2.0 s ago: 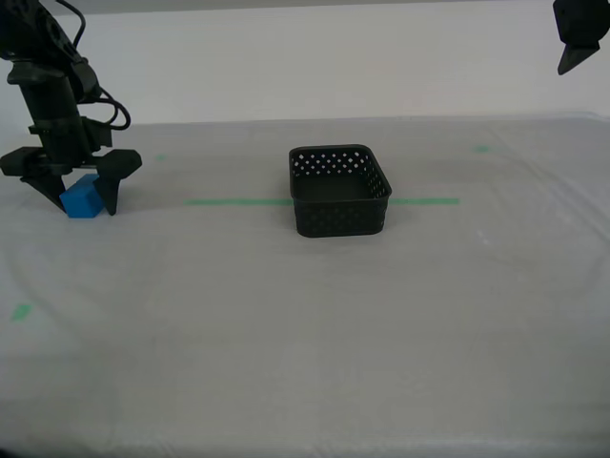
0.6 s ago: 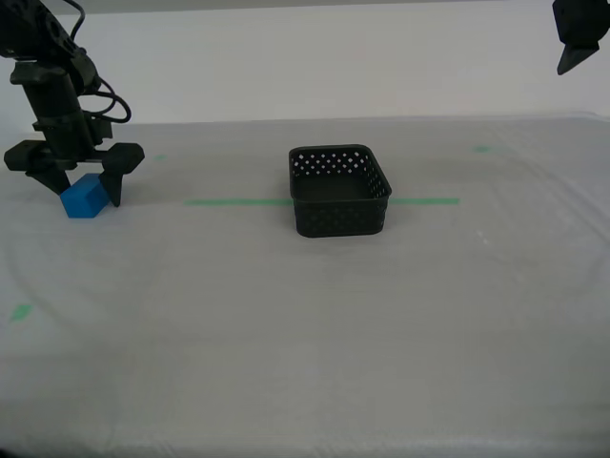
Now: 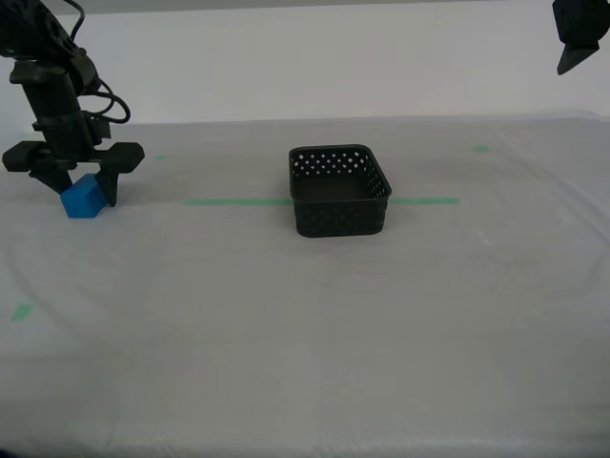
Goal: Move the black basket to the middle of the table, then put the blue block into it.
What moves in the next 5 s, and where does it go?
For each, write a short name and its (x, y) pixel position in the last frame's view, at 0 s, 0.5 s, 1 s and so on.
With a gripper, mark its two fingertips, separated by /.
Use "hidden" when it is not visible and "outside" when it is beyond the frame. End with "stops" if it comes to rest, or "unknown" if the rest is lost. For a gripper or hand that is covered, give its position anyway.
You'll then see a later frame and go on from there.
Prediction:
blue block: (85, 196) (82, 178) (79, 160) (76, 125) (111, 105) (202, 91) (275, 87) (317, 109) (336, 136) (336, 149) (331, 150)
robot's left gripper: (77, 206)/(111, 207) (81, 208)/(103, 208) (78, 188)/(101, 187) (70, 137)/(95, 135) (99, 116)/(125, 113) (199, 104)/(224, 99) (268, 104)/(292, 96) (316, 122)/(340, 115) (328, 154)/(352, 149) (328, 160)/(351, 157) (324, 161)/(347, 159)

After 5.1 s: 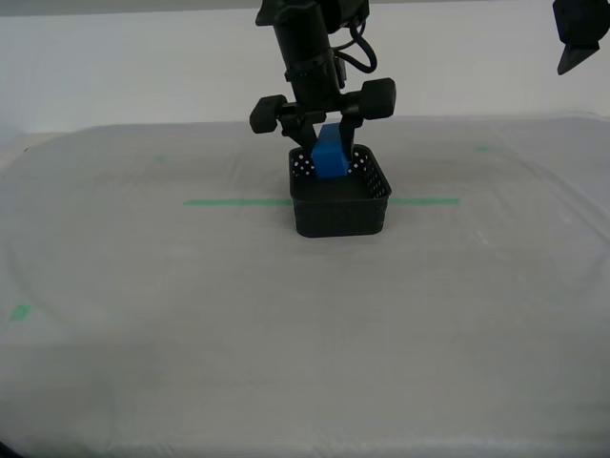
blue block: (330, 151) (328, 153) (325, 193) stops
robot's left gripper: (323, 162)/(345, 160) (321, 163)/(344, 161) (316, 163)/(347, 160) (305, 140)/(335, 141) (287, 102)/(317, 103) (244, 93)/(274, 95) (189, 71)/(219, 78) (155, 53)/(186, 60) (129, 46)/(161, 51) (130, 51)/(161, 54) (123, 90)/(154, 93)

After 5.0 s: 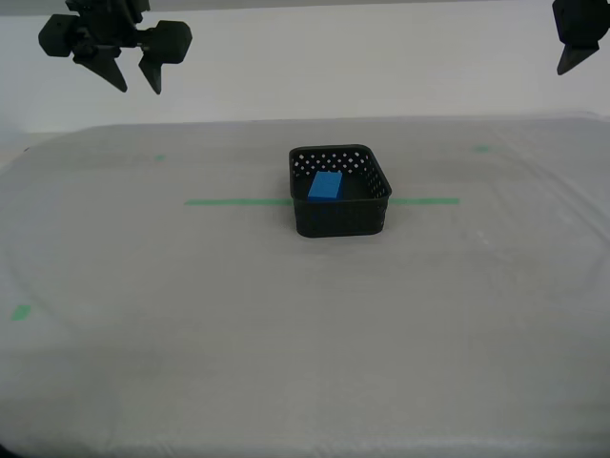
robot's left gripper: (124, 91)/(154, 93) (110, 86)/(142, 89) stops

